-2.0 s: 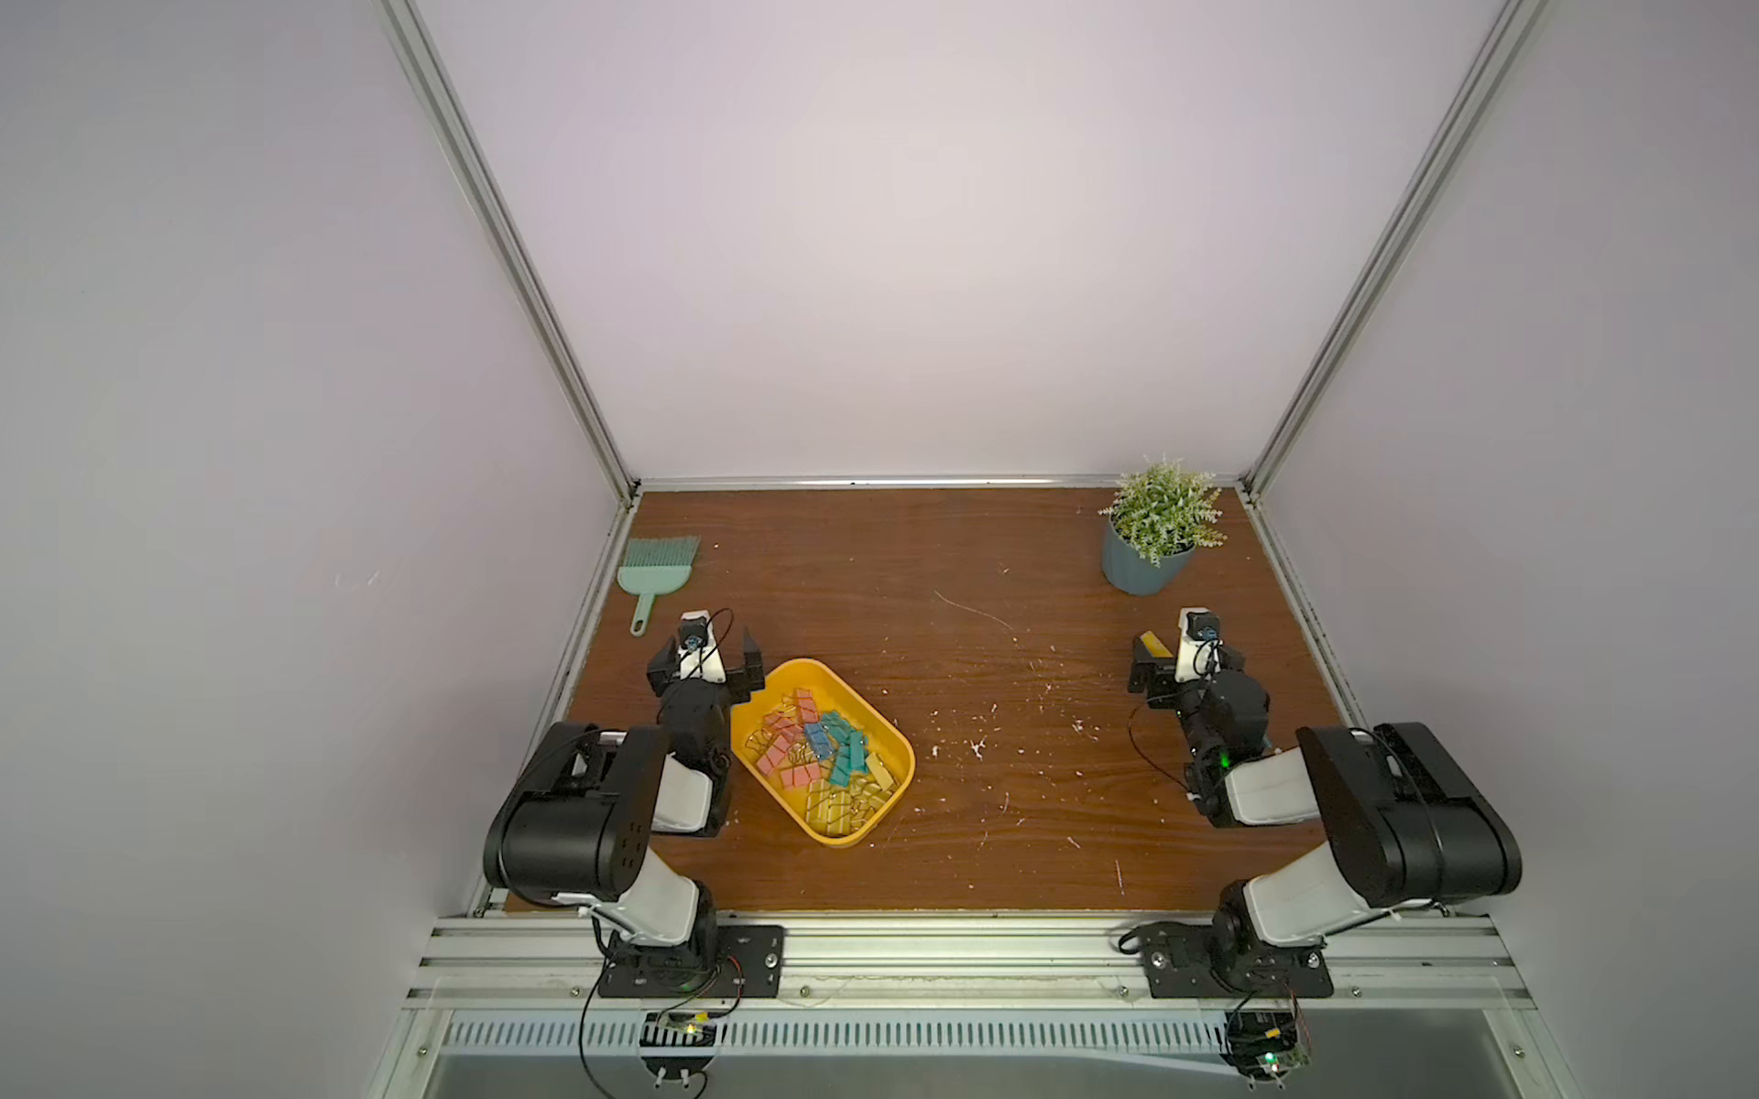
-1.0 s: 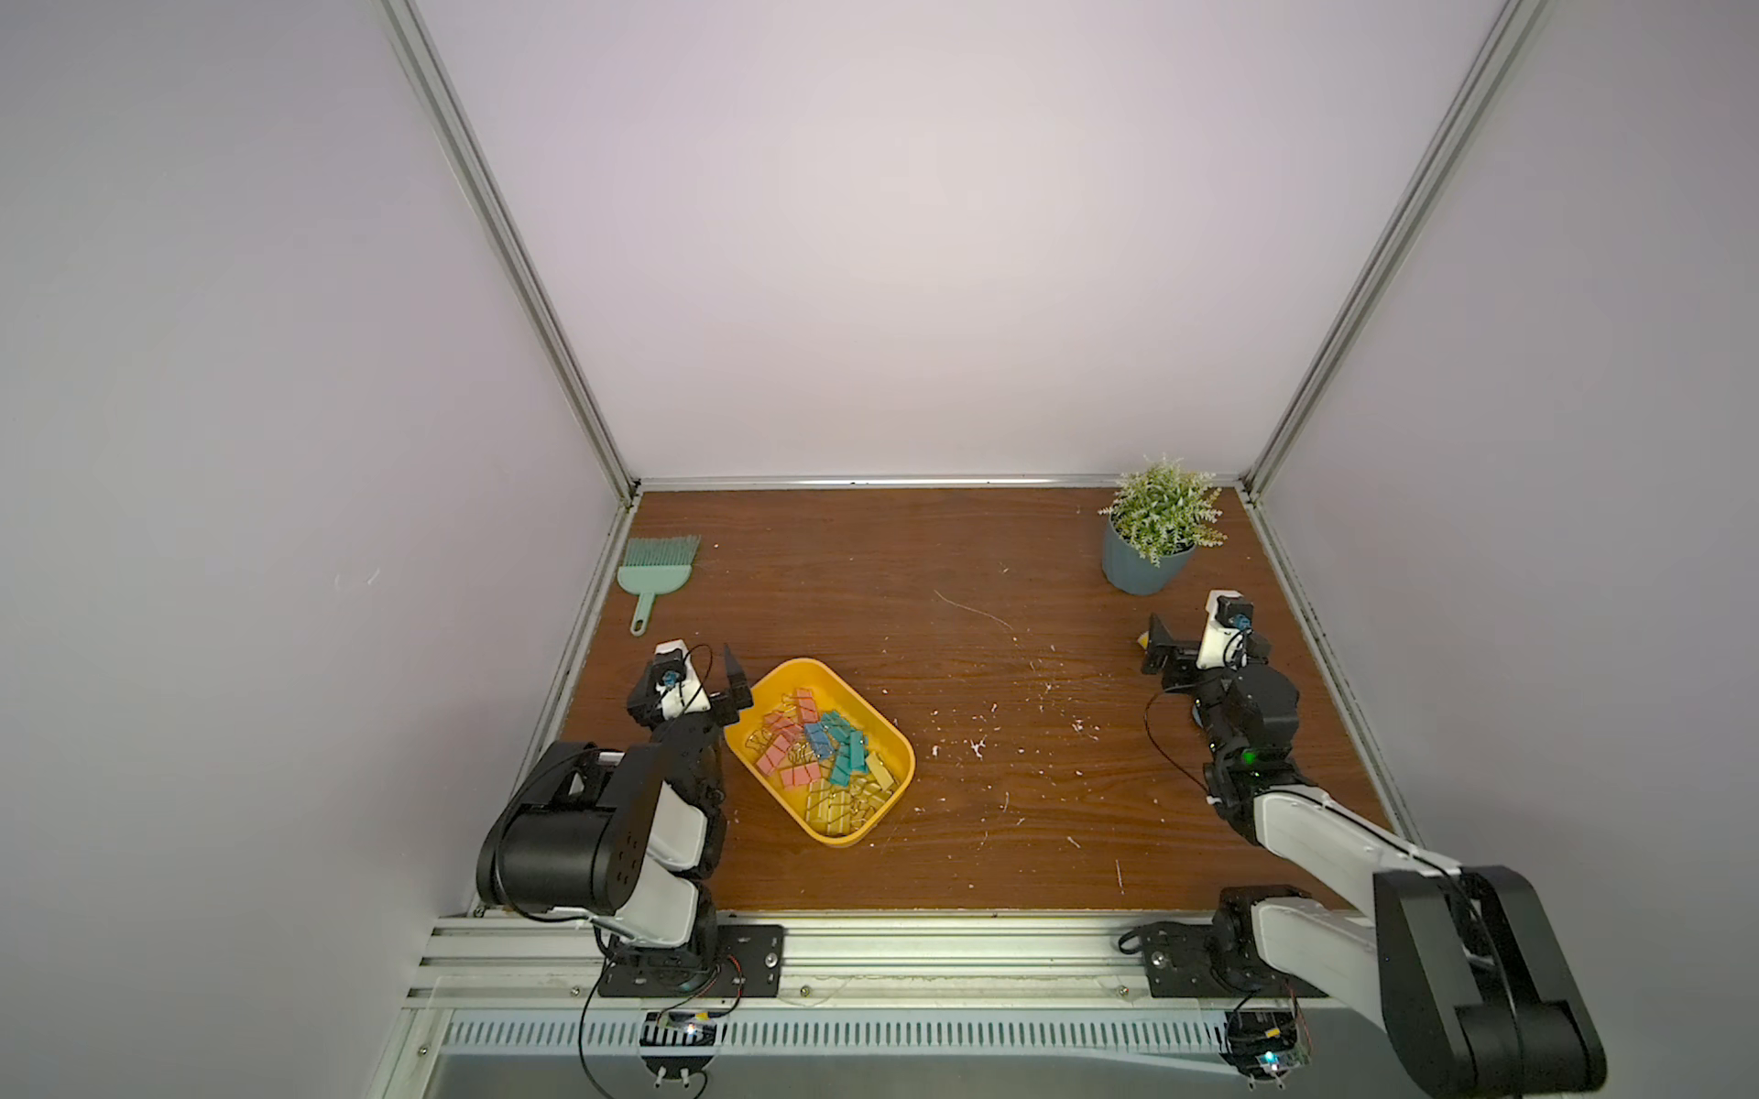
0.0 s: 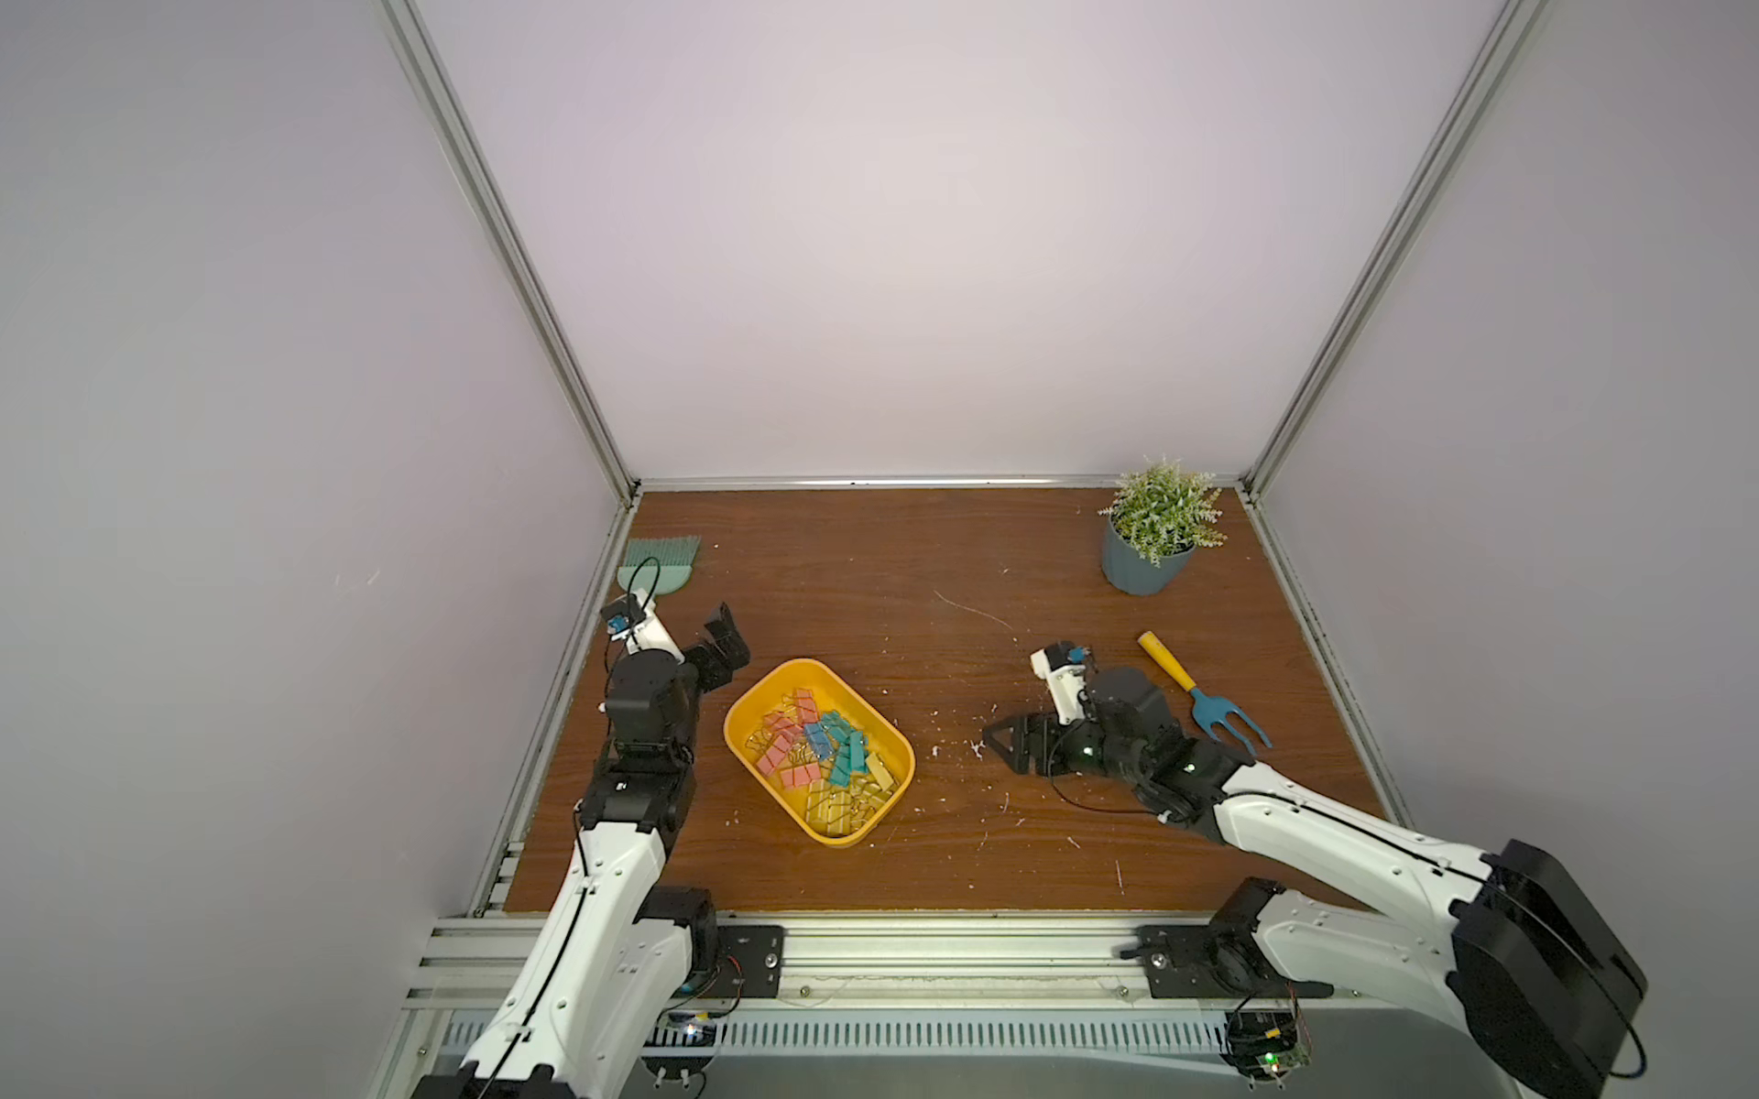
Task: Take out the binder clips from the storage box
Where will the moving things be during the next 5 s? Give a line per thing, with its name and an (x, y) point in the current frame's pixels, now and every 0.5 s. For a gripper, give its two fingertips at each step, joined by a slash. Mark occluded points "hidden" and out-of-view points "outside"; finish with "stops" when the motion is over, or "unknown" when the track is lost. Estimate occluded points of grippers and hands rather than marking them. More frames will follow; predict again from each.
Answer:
yellow storage box: (819, 750) (819, 750) (819, 750) (827, 745) (835, 740) (858, 728) (921, 690) stops
yellow binder clip: (879, 775) (879, 775) (879, 775) (888, 763) (897, 751) (918, 731) (976, 679) stops
teal binder clip: (855, 750) (855, 750) (855, 750) (864, 742) (872, 734) (893, 720) (943, 676) stops
yellow binder clip: (863, 794) (863, 794) (863, 794) (876, 784) (888, 774) (918, 756) (979, 701) stops
yellow binder clip: (838, 808) (838, 808) (838, 808) (853, 800) (868, 792) (899, 775) (967, 720) stops
left gripper: (709, 624)/(726, 604) (728, 648)/(745, 635) (728, 659)/(748, 640) (741, 654)/(759, 651) (754, 648)/(771, 662) (772, 643)/(789, 670) (827, 654)/(841, 673) (858, 651)/(869, 662) (874, 648)/(885, 659) (877, 629)/(890, 640) (864, 632)/(877, 645)
right gripper: (981, 731)/(995, 750) (899, 761)/(915, 786) (869, 758)/(888, 786) (885, 746)/(902, 770) (902, 733)/(917, 754) (932, 712)/(945, 731) (979, 659)/(992, 676) (995, 662)/(1000, 684) (973, 662)/(981, 684) (984, 632)/(992, 651) (979, 651)/(990, 667)

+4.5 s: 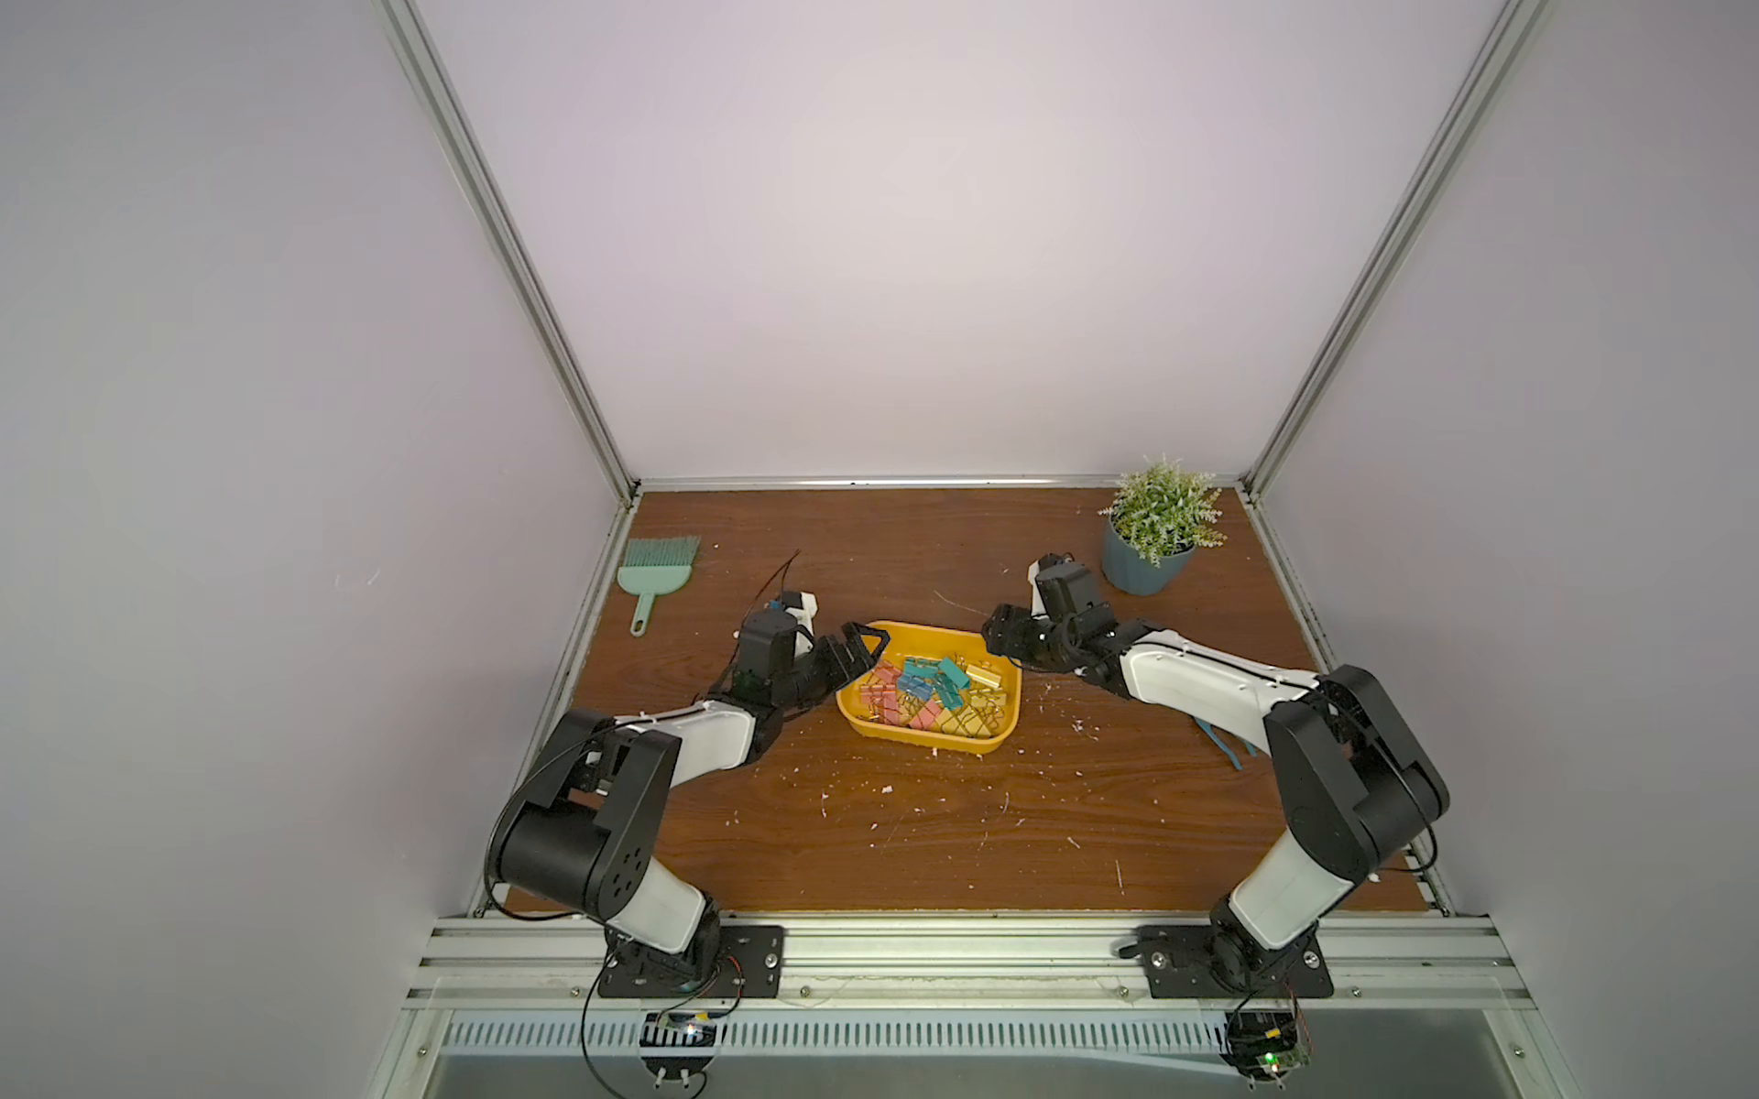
yellow binder clip: (981, 676) (981, 676) (981, 676) hidden hidden (1020, 618) (1056, 630) (1075, 650) (1057, 653) (1046, 651) (1042, 657)
left gripper: (877, 629)/(890, 640) (864, 632)/(877, 645) (852, 634)/(863, 650) (854, 637)/(862, 653) (855, 642)/(861, 656) (851, 645)/(853, 660) (853, 646)/(853, 662) (851, 642)/(854, 661) (849, 635)/(853, 654) (844, 624)/(852, 638) (832, 618)/(846, 619)
right gripper: (984, 632)/(992, 651) (979, 651)/(990, 667) (974, 669)/(987, 684) (971, 673)/(987, 687) (972, 673)/(987, 685) (1002, 647)/(1014, 651) (1056, 643)/(1064, 650) (1079, 660)/(1082, 670) (1063, 660)/(1065, 669) (1054, 659)/(1056, 670) (1056, 671)/(1057, 688)

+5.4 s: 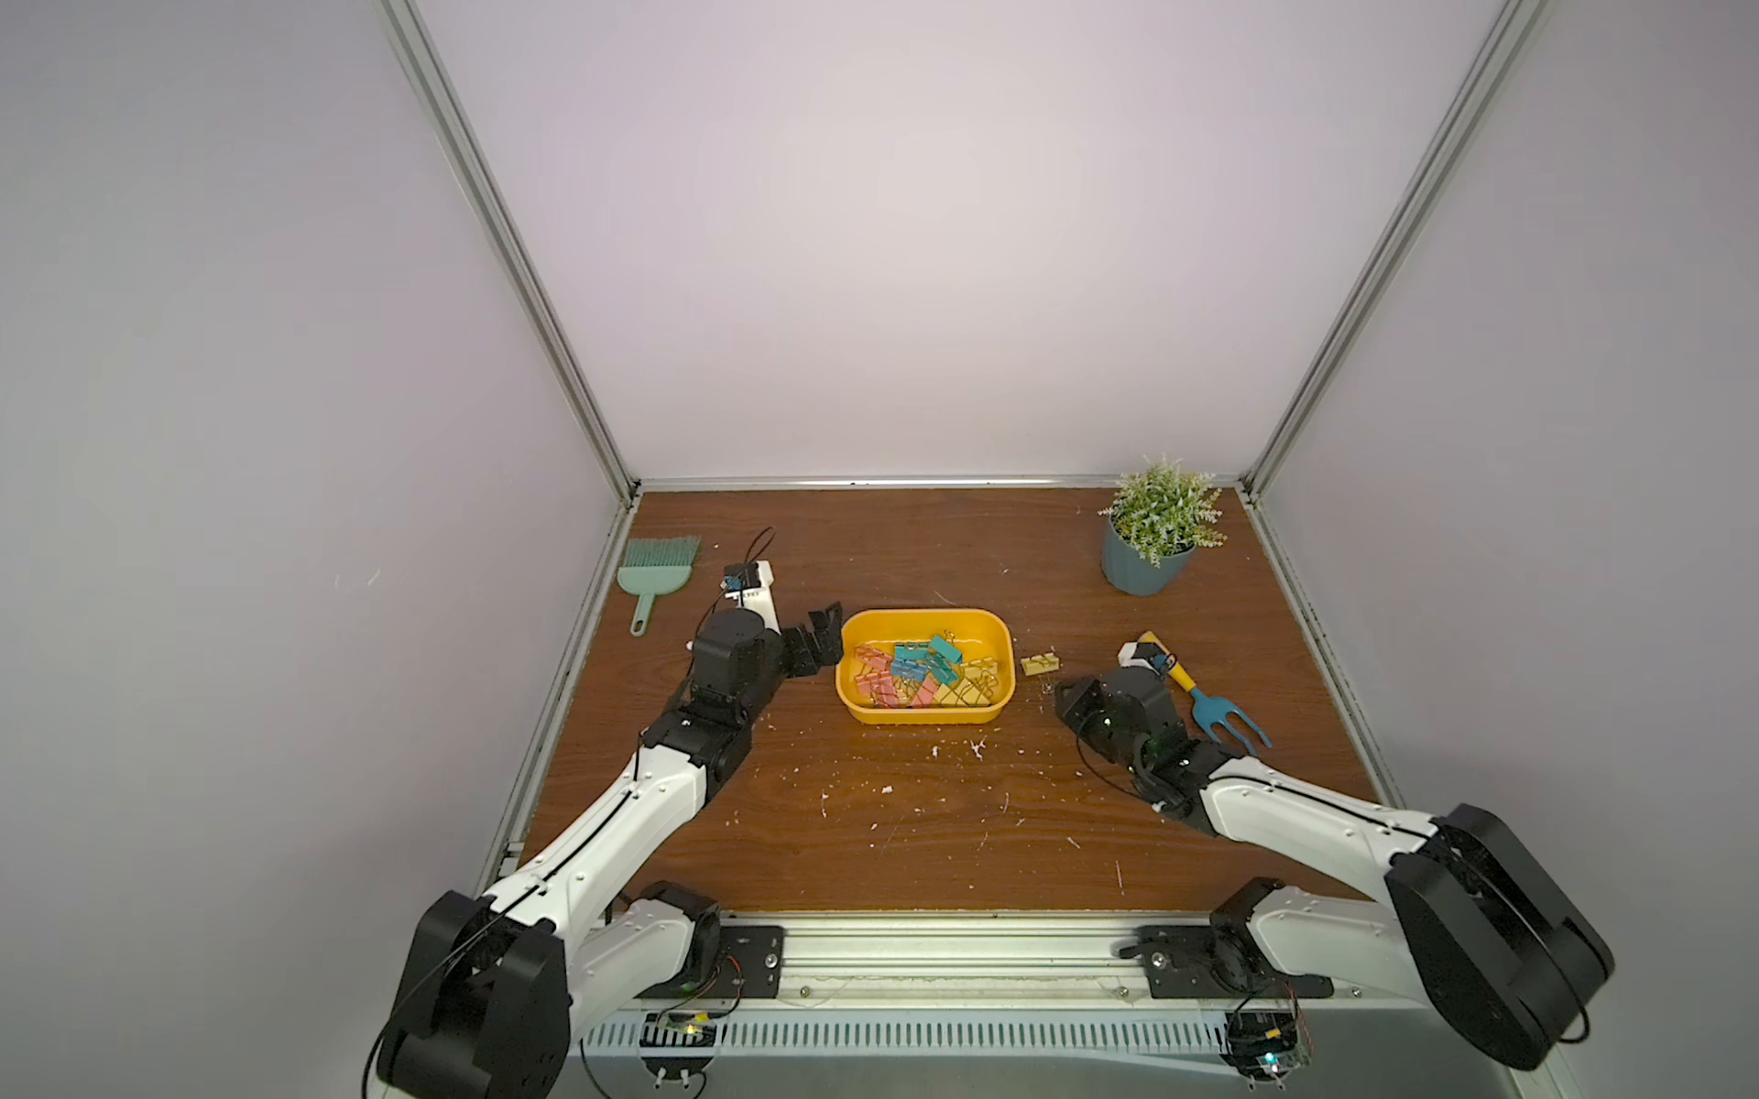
teal binder clip: (943, 651) (943, 651) (943, 651) (943, 651) (943, 651) (943, 651) hidden hidden (1083, 631) (1092, 649) (1083, 647)
left gripper: (822, 613)/(841, 604) (819, 618)/(838, 607) (814, 618)/(830, 607) (838, 629)/(861, 625) (866, 627)/(890, 631) (873, 626)/(896, 632) (878, 624)/(903, 630) (941, 625)/(964, 634) (1004, 632)/(1025, 642) (1028, 639)/(1048, 647) (1024, 636)/(1043, 645)
right gripper: (1058, 681)/(1058, 703) (1036, 640)/(1036, 665) (965, 624)/(976, 646) (933, 633)/(949, 651) (936, 639)/(951, 651) (937, 647)/(949, 656) (953, 637)/(964, 648) (1029, 635)/(1035, 646) (1092, 643)/(1092, 654) stops

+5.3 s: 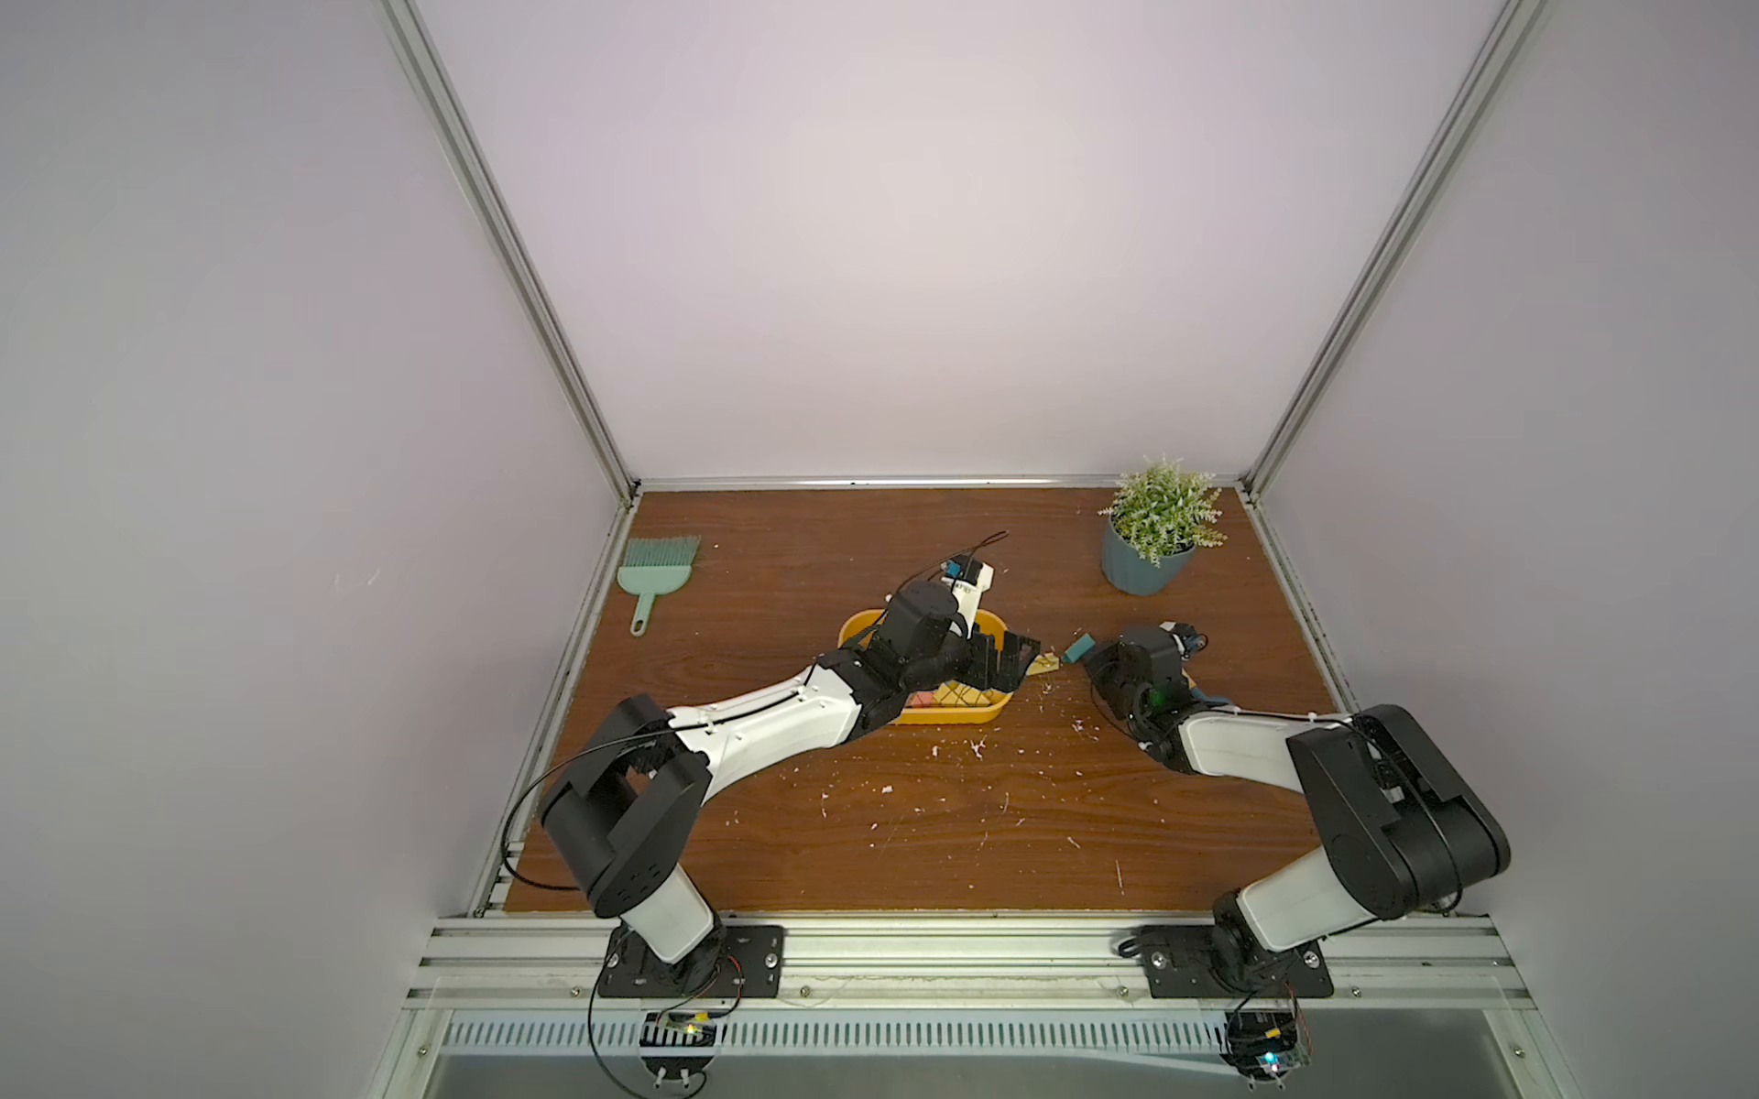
left gripper: (1023, 635)/(1042, 643) (1021, 636)/(1040, 646) (1020, 637)/(1039, 648) (1020, 639)/(1039, 648) (1020, 640)/(1039, 648) (1010, 642)/(1029, 650) (974, 642)/(994, 646) (926, 640)/(945, 637) stops
right gripper: (1088, 654)/(1086, 662) (1082, 662)/(1078, 670) (1083, 662)/(1078, 670) (1082, 663)/(1077, 671) (1080, 670)/(1071, 681) (1085, 668)/(1076, 687) (1044, 661)/(1041, 683) (970, 654)/(976, 676) (965, 659)/(973, 681) (959, 657)/(965, 679) (956, 654)/(962, 670)

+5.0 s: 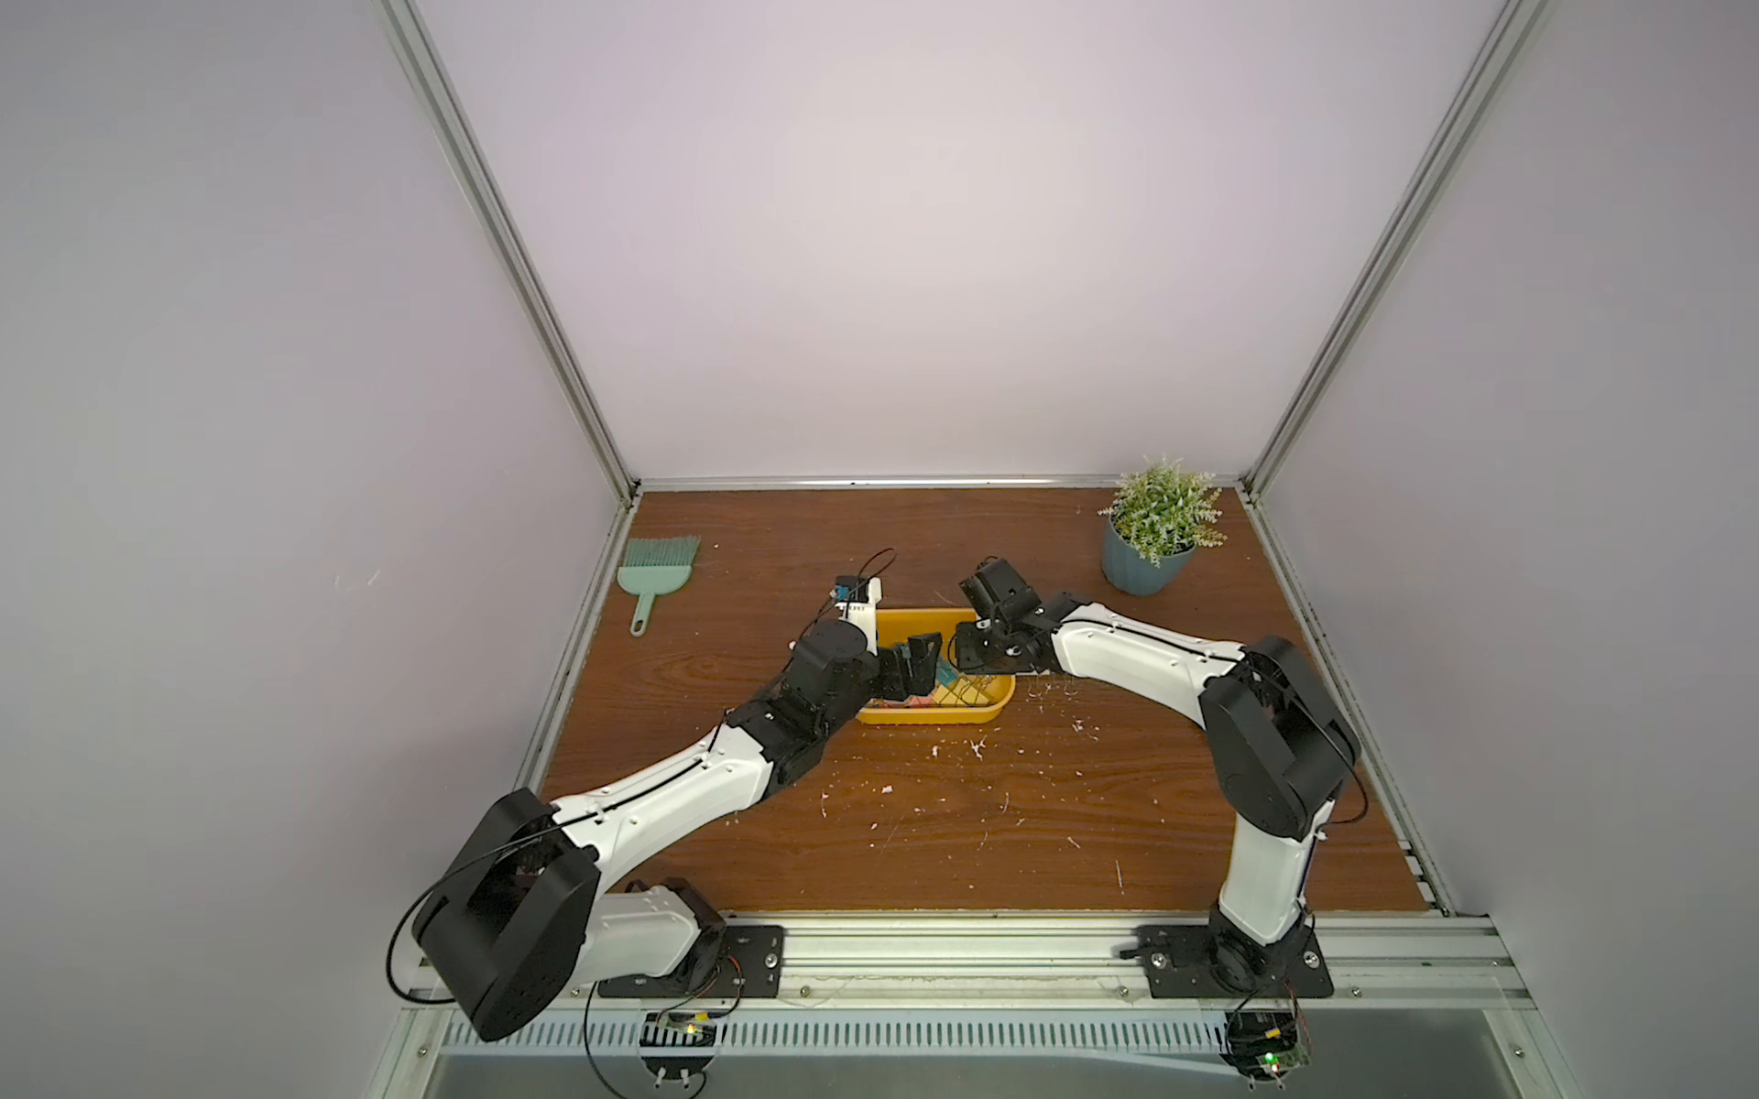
yellow binder clip: hidden hidden hidden hidden hidden (1050, 613) (1125, 650) (1118, 659) (1111, 662) stops
left gripper: (923, 637)/(943, 635) (923, 638)/(943, 636) (923, 639)/(943, 637) (923, 640)/(943, 637) (932, 631)/(952, 628) (984, 621)/(1005, 621) (1093, 641)/(1113, 652) (1094, 653)/(1113, 664) (1089, 656)/(1108, 667) (1088, 657)/(1108, 668) (1073, 661)/(1092, 672)
right gripper: (956, 654)/(962, 670) (955, 650)/(961, 665) (954, 646)/(960, 661) (954, 642)/(960, 656) (984, 628)/(987, 642) (1055, 621)/(1051, 634) (1127, 654)/(1120, 665) (1122, 659)/(1117, 671) (1119, 659)/(1114, 673) (1119, 659)/(1113, 679) (1119, 666)/(1113, 688)

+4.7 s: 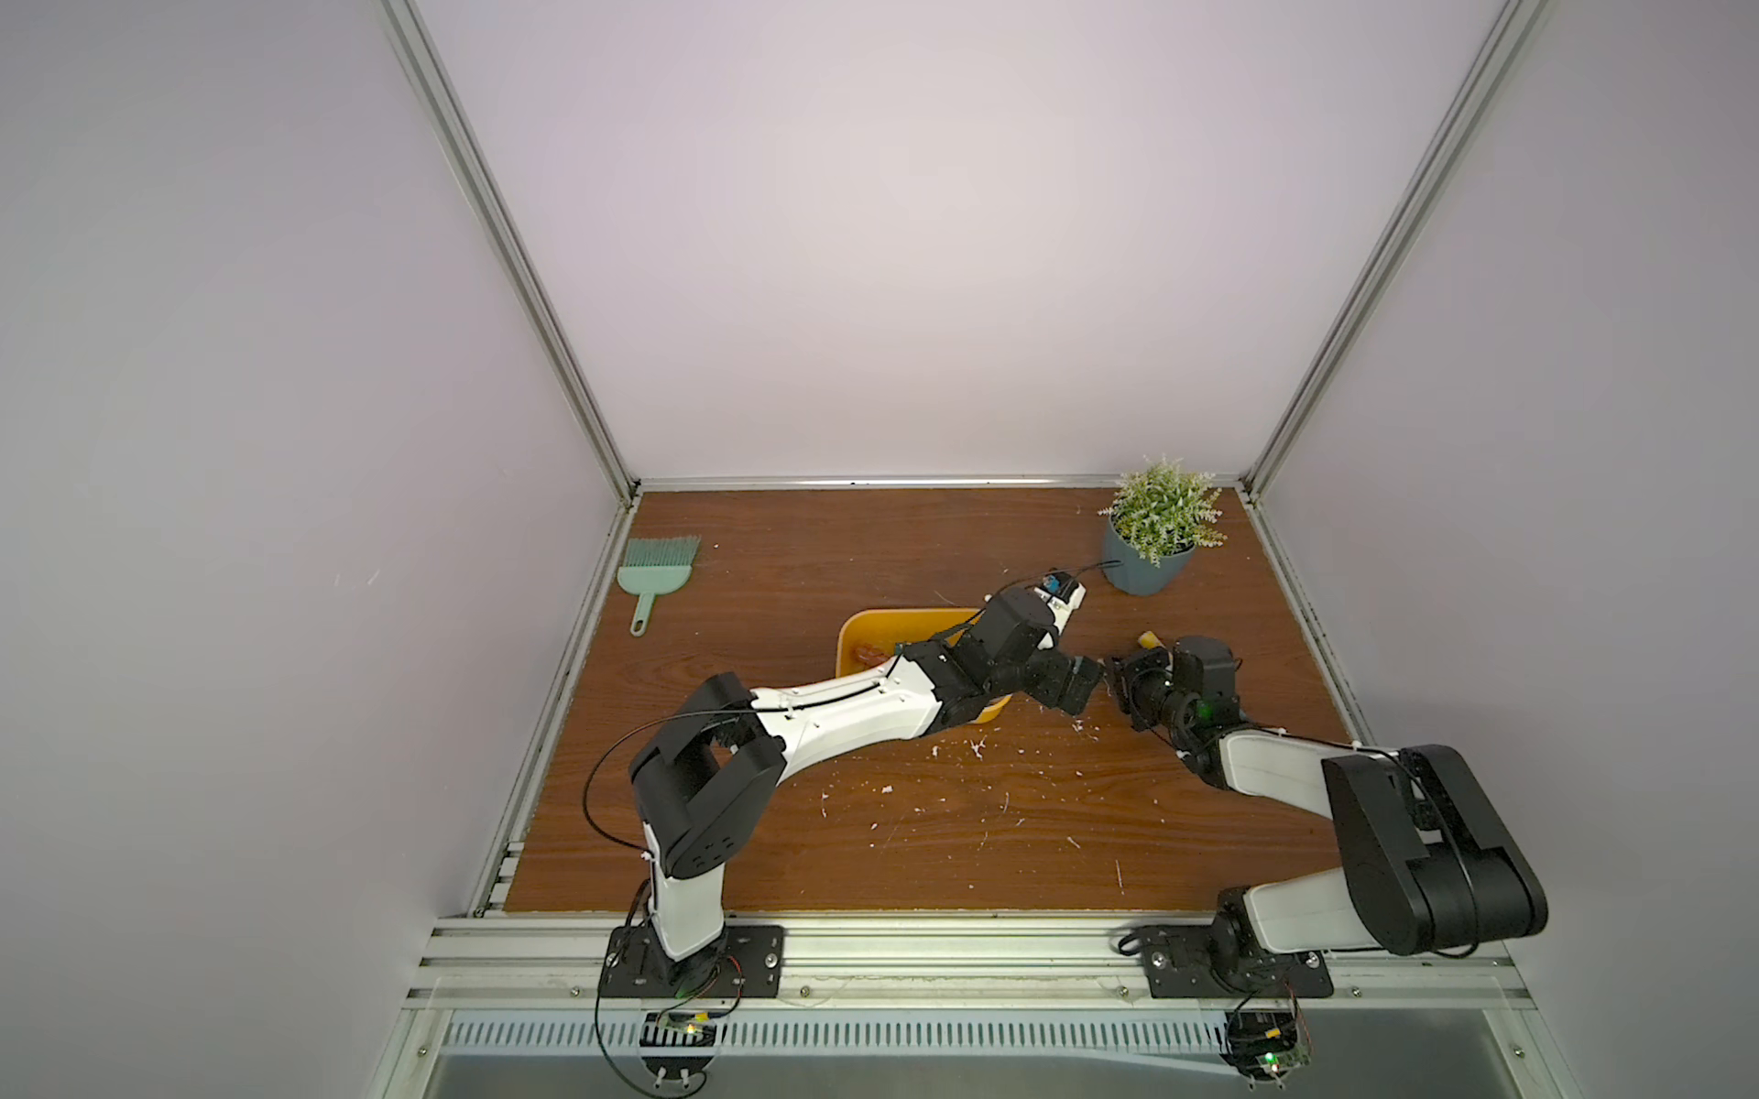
yellow binder clip: hidden hidden (973, 690) (973, 690) (973, 690) (973, 690) (971, 686) (970, 684) hidden (1074, 681) (1062, 723)
left gripper: (1088, 657)/(1108, 668) (1049, 657)/(1068, 666) (971, 637)/(990, 638) (929, 636)/(949, 632) (931, 640)/(950, 635) (929, 640)/(948, 635) (929, 638)/(948, 635) (929, 637)/(948, 635) (942, 636)/(963, 634) (972, 642)/(994, 642) (981, 651)/(1004, 653)
right gripper: (1119, 659)/(1113, 681) (1097, 663)/(1095, 686) (1018, 647)/(1027, 671) (975, 648)/(988, 672) (970, 658)/(984, 679) (967, 662)/(981, 681) (966, 666)/(978, 680) (972, 656)/(983, 668) (1022, 647)/(1027, 660) (1080, 680)/(1078, 691) (1071, 706)/(1075, 718)

